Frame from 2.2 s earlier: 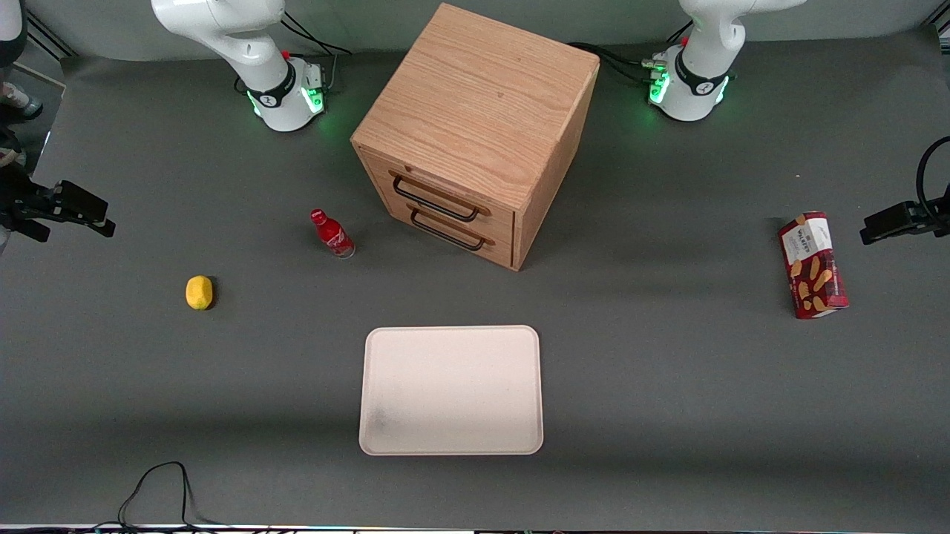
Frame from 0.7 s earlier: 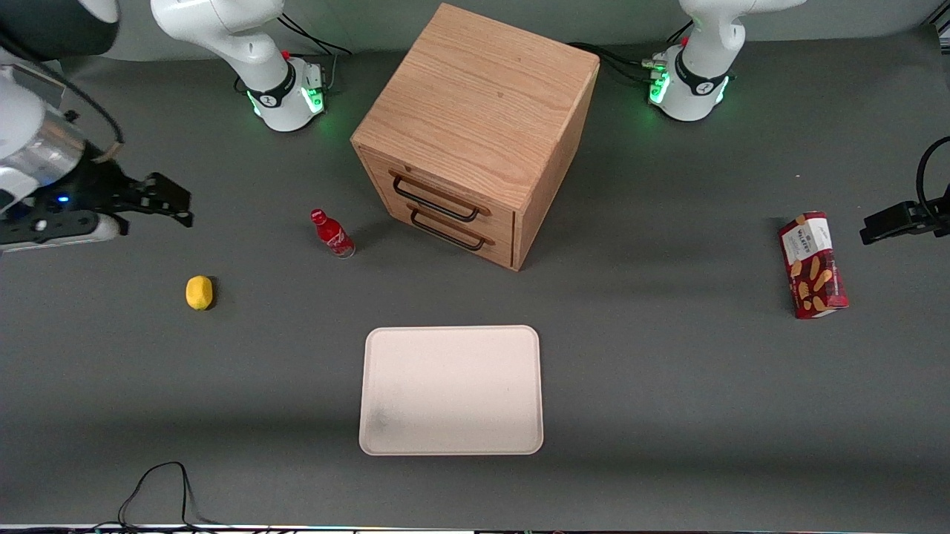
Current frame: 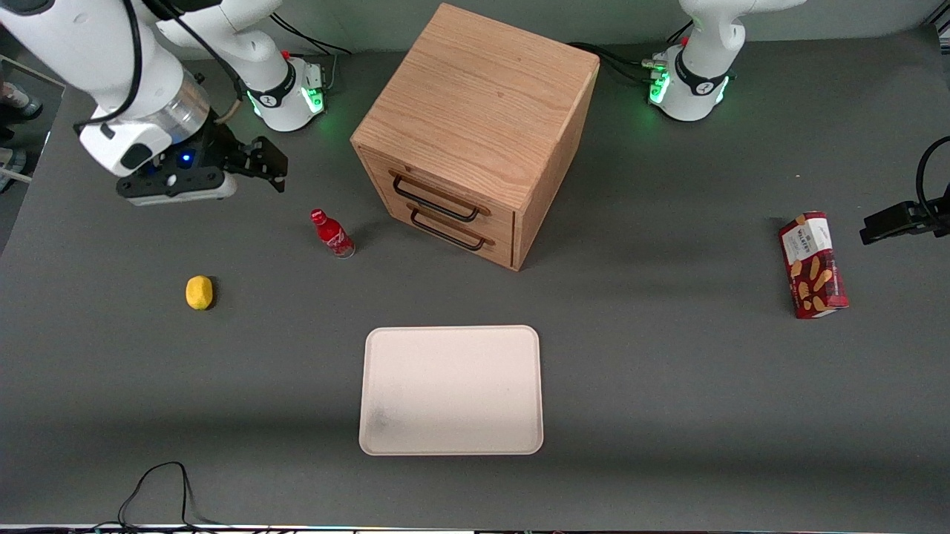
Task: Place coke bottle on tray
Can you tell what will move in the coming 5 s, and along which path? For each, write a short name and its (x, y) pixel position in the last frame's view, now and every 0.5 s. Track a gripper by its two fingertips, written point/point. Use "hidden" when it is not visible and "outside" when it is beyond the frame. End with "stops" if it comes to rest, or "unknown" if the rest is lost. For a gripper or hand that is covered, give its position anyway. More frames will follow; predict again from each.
gripper: (226, 192)/(281, 185) (237, 166)/(290, 157) (237, 165)/(289, 157) (265, 192)/(312, 183) (284, 207)/(328, 198) (292, 222)/(335, 213) (300, 229)/(341, 220) (301, 230)/(342, 222) (310, 230)/(337, 225) (317, 229)/(330, 227) (301, 225)/(315, 223)

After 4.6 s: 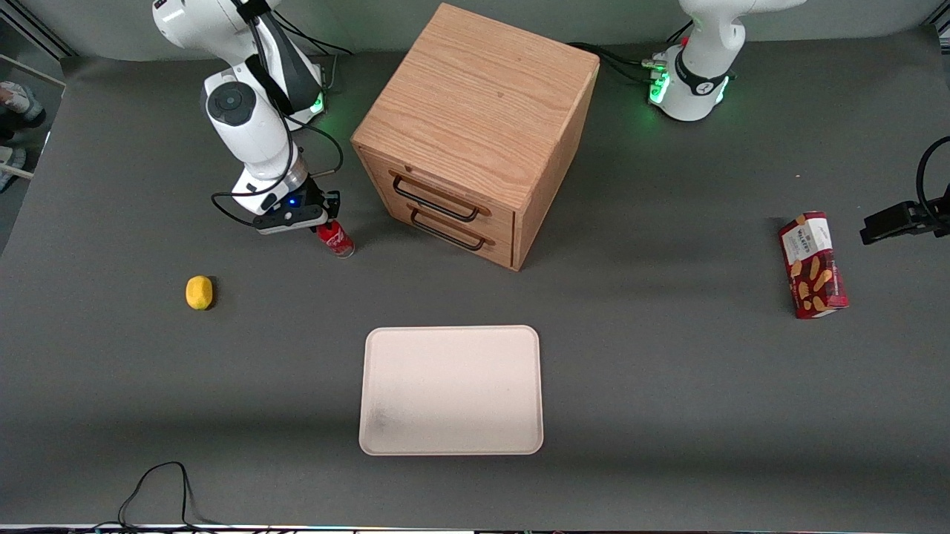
red coke bottle: (332, 234) (310, 226) (310, 249) (311, 275) (312, 300) (329, 340) (341, 363) (351, 377) (362, 388) (373, 399) (377, 403)
gripper: (316, 229)/(330, 227) (289, 220)/(305, 218) (242, 190)/(260, 188) (253, 223)/(272, 220) (280, 296)/(300, 293) (300, 343)/(319, 340) (310, 362)/(328, 359) (333, 389)/(350, 387) (353, 406)/(368, 403) (354, 407)/(370, 404) (336, 412)/(382, 405)

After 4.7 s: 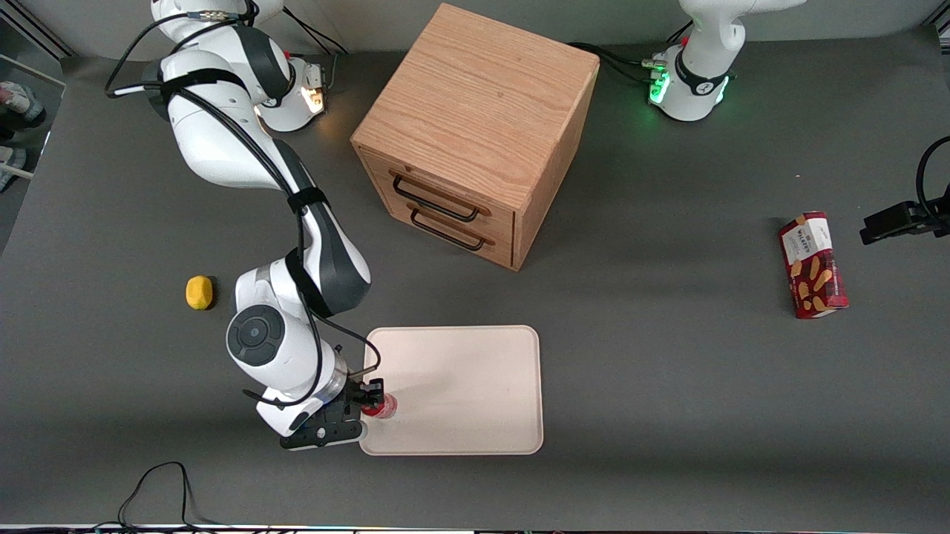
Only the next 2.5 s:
gripper: (349, 411)/(376, 406) (324, 401)/(373, 393) (259, 333)/(314, 329) (156, 259)/(210, 261) (82, 237)/(137, 237) (63, 231)/(120, 228)

